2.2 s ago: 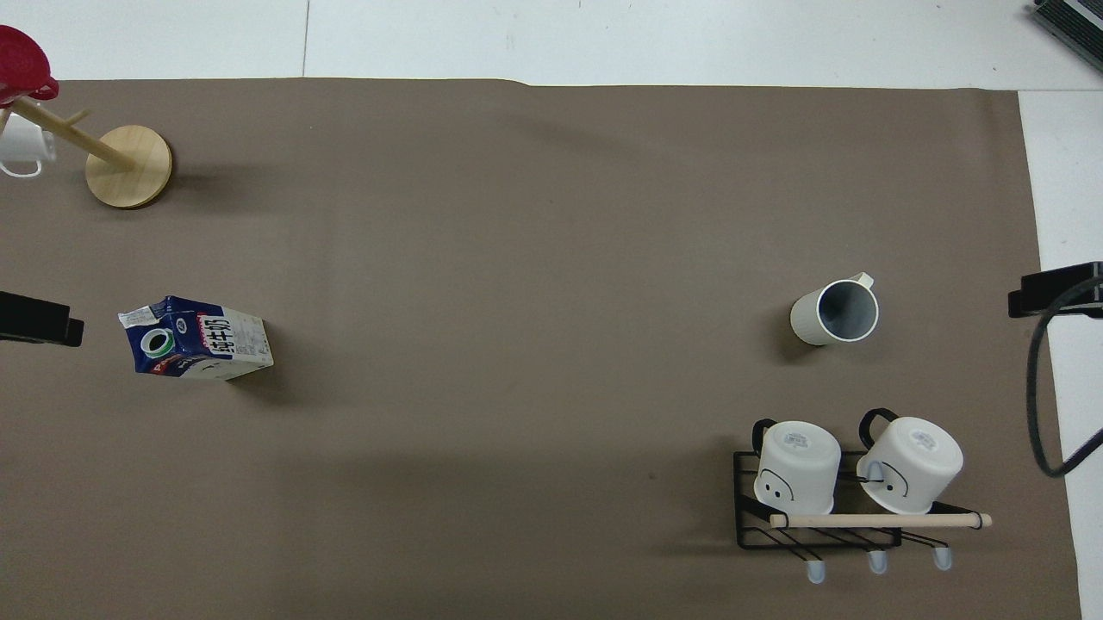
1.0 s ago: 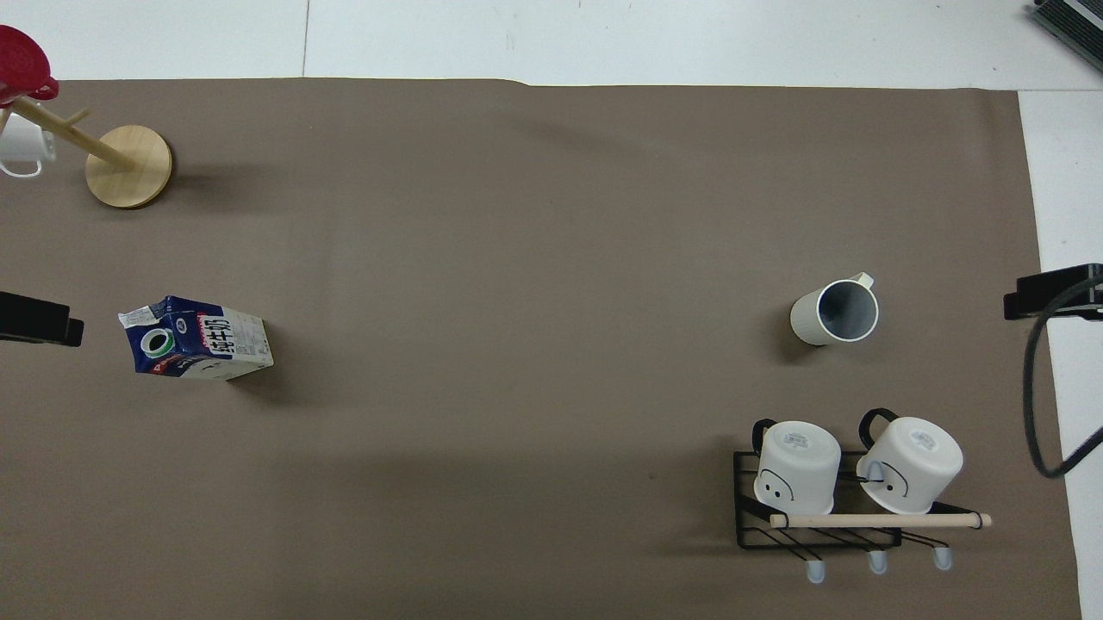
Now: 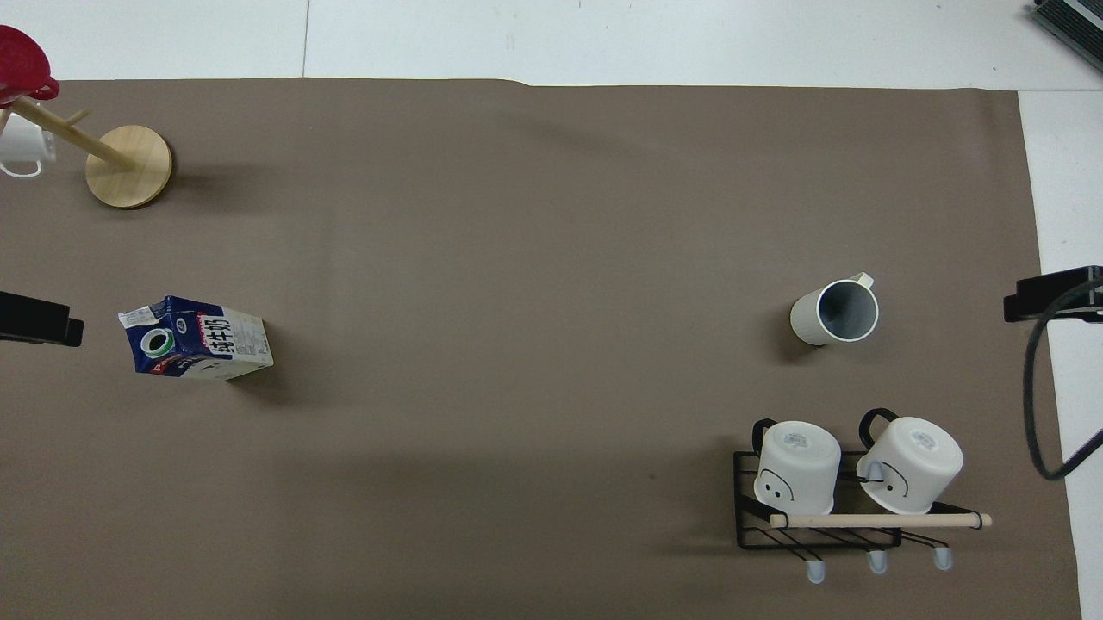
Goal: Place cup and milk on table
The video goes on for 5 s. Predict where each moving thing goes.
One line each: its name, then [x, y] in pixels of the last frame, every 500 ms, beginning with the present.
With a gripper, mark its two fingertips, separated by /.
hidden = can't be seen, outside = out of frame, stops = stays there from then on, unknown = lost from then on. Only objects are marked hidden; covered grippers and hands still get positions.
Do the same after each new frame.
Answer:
robot's right gripper: outside/[1014, 309] outside/[1014, 310] outside/[1014, 310] outside/[1014, 311] outside/[1013, 313] outside/[1011, 315] outside/[1010, 318] [1074, 322]/[977, 316] [995, 314]/[910, 307] [905, 310]/[833, 304] [857, 295]/[791, 292]

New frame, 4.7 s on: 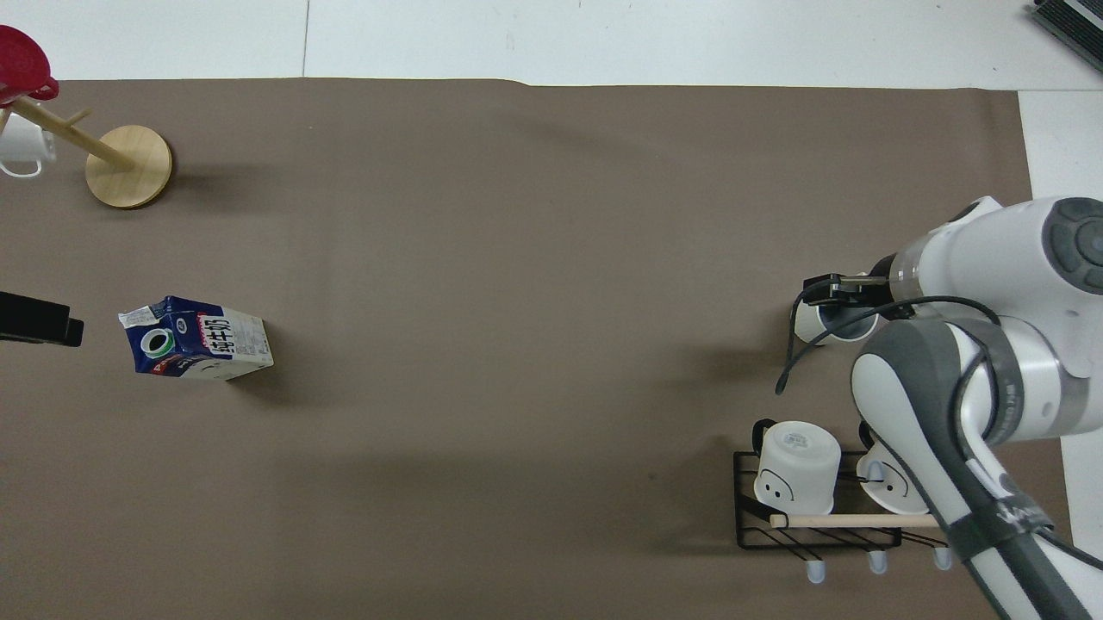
white cup with grey interior: [836, 312] [836, 312] [836, 312] [832, 307] [829, 262] [855, 245] [764, 271] hidden hidden hidden hidden
robot's left gripper: [68, 333]/outside [68, 333]/outside [68, 333]/outside [68, 333]/outside [68, 333]/outside [61, 332]/outside [48, 332]/outside [51, 333]/outside [141, 331]/[52, 334] [196, 335]/[120, 339] [197, 334]/[126, 341]
robot's right gripper: [878, 300]/[809, 296] [848, 296]/[784, 293] [838, 300]/[779, 297] [811, 293]/[802, 292] [810, 250]/[807, 249] [835, 231]/[832, 230] [700, 266]/[697, 264] [627, 304]/[624, 302] [565, 327]/[562, 326] [544, 327]/[541, 326] [534, 336]/[532, 334]

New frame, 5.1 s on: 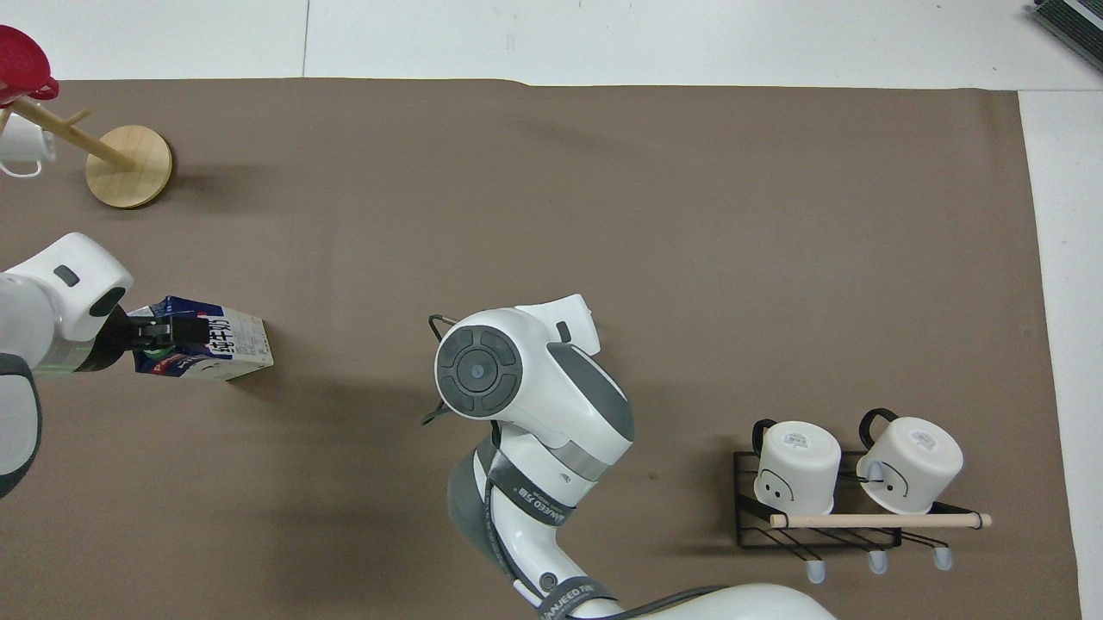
blue and white milk carton: [196, 339] [196, 340] [196, 341] [195, 337] [217, 328] [383, 360] [427, 358] [434, 356] stops
robot's left gripper: [197, 333]/[127, 341] [189, 334]/[147, 340] [184, 332]/[151, 338] [176, 317]/[144, 323] [218, 318]/[185, 324] [381, 351]/[349, 357] [429, 350]/[399, 357] [437, 347]/[401, 355] [452, 335]/[380, 349] [372, 315]/[289, 326] [219, 330]/[129, 333]
robot's right gripper: [535, 335]/[532, 333] [534, 331]/[531, 330] [548, 335]/[519, 321] [554, 326]/[494, 294] [629, 301]/[558, 271] [765, 269]/[683, 250] [903, 254]/[814, 243] [1003, 256]/[912, 248] outside/[1005, 268] outside/[1012, 277] [1101, 295]/[1003, 285]

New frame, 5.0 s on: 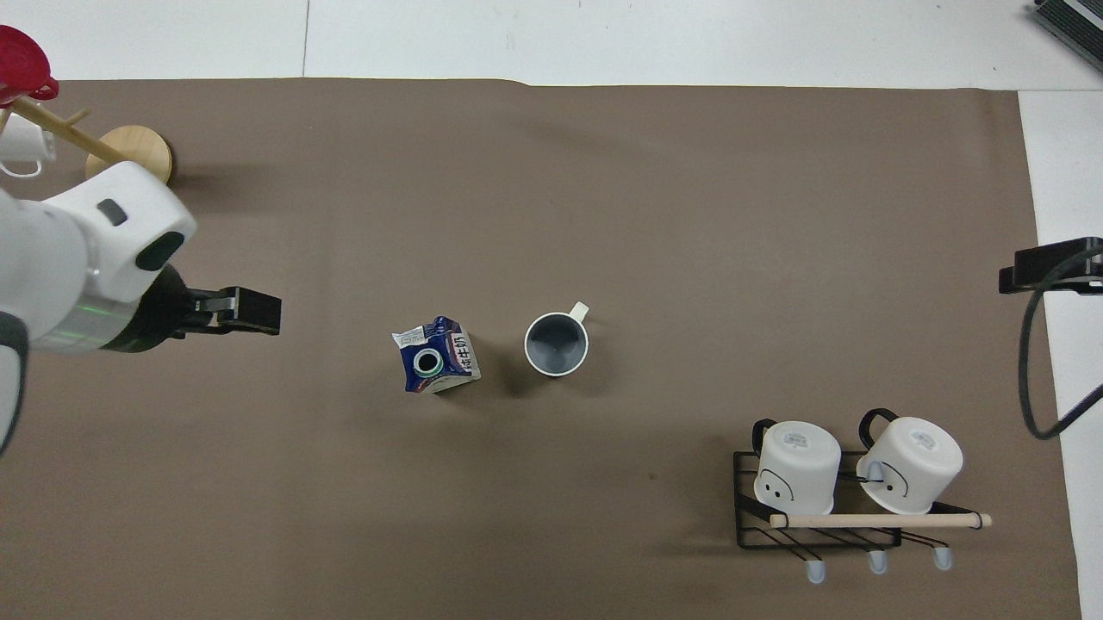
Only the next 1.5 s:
robot's left gripper: [219, 330]/[129, 333] [130, 341]/[30, 341] [126, 341]/[25, 342] [109, 342]/[7, 345]

